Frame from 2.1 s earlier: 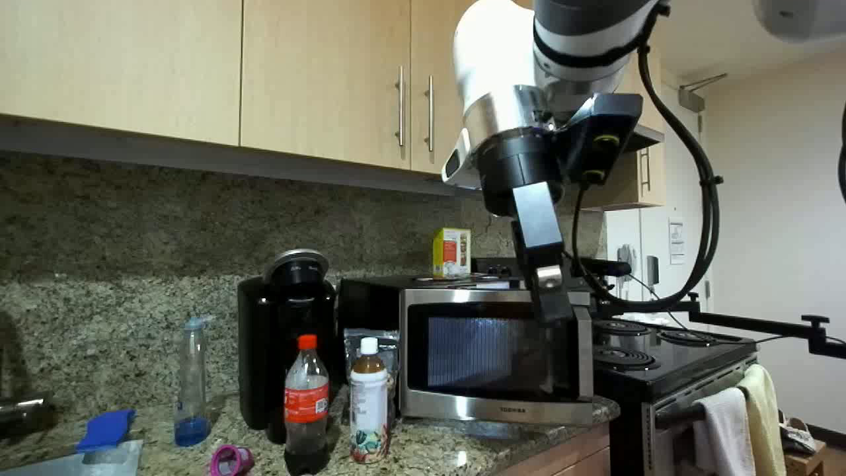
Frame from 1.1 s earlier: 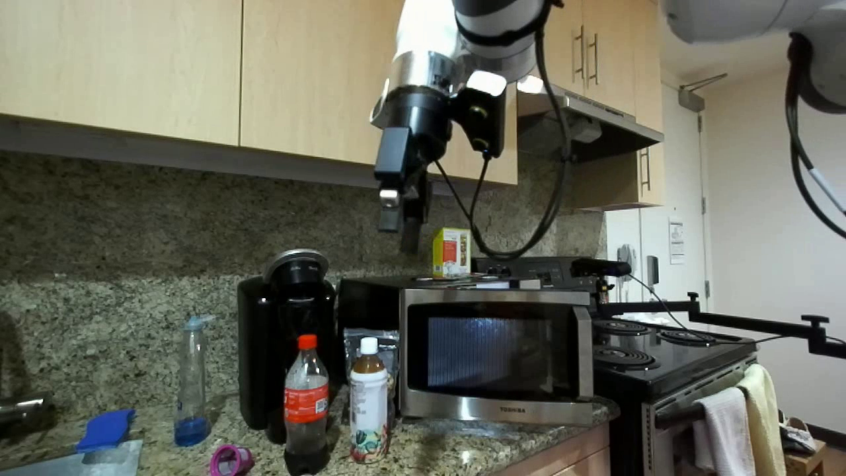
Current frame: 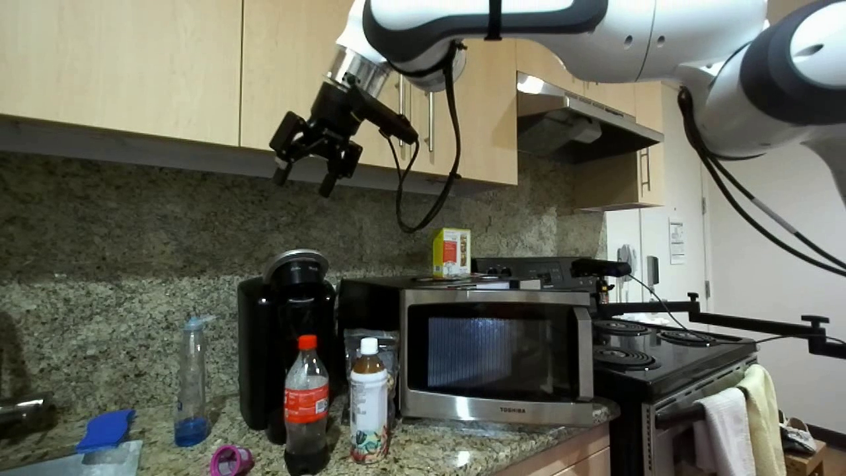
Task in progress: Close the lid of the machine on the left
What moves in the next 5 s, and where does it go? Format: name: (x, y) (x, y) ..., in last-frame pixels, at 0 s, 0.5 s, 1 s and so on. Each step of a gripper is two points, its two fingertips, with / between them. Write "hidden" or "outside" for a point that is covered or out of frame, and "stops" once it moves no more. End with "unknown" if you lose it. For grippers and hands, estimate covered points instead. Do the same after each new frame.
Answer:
gripper: (323, 195)/(280, 185) (316, 208)/(271, 199) (318, 215)/(274, 205) (324, 223)/(281, 215) (327, 236)/(286, 229) (324, 242)/(283, 236) (326, 236)/(285, 233) (335, 245)/(294, 245) (330, 245)/(289, 245) stops

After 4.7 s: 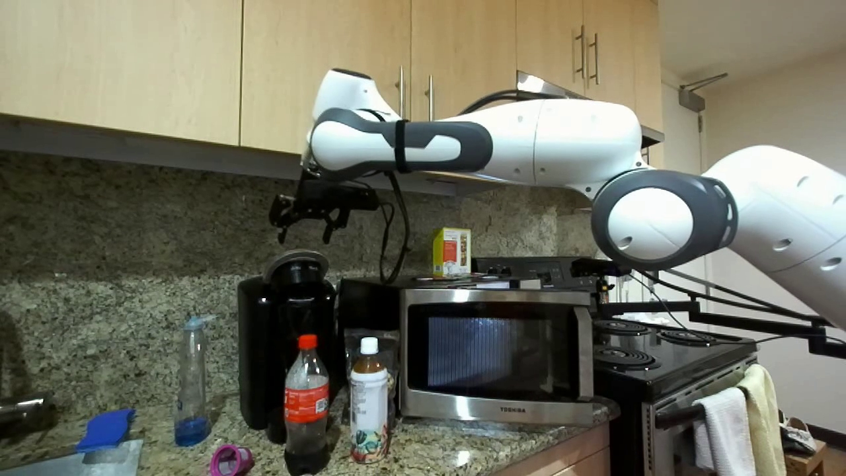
black coffee machine lid with silver handle: (296, 267) (296, 267) (296, 267) (296, 267) (296, 267) (296, 267) (296, 267) (296, 267) (296, 267) (297, 275) (299, 287)
gripper: (325, 242)/(283, 241) (324, 243)/(283, 242) (329, 246)/(288, 247) (346, 253)/(307, 261) (345, 249)/(311, 261) (328, 250)/(295, 266) (322, 263)/(301, 286) (317, 263)/(297, 287) (303, 239)/(283, 265) (311, 255)/(308, 285) (325, 279)/(332, 305)

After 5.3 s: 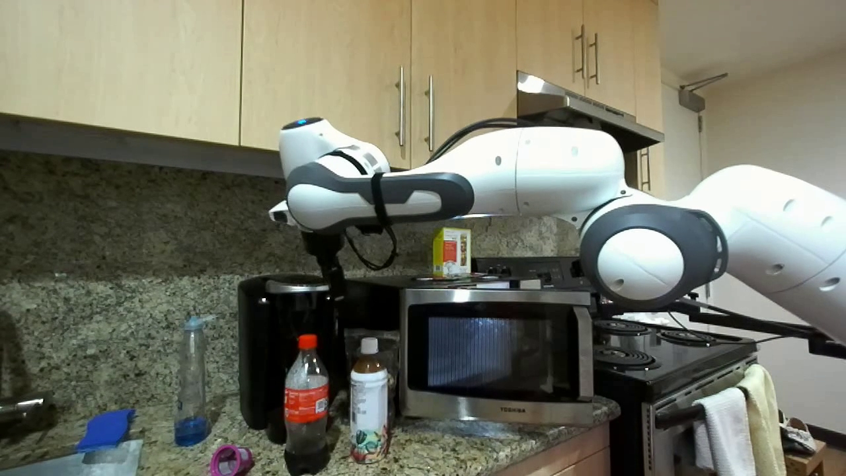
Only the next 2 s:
gripper: (331, 281)/(340, 306) (329, 291)/(342, 307) (359, 271)/(374, 274) (381, 225)/(391, 220) unknown

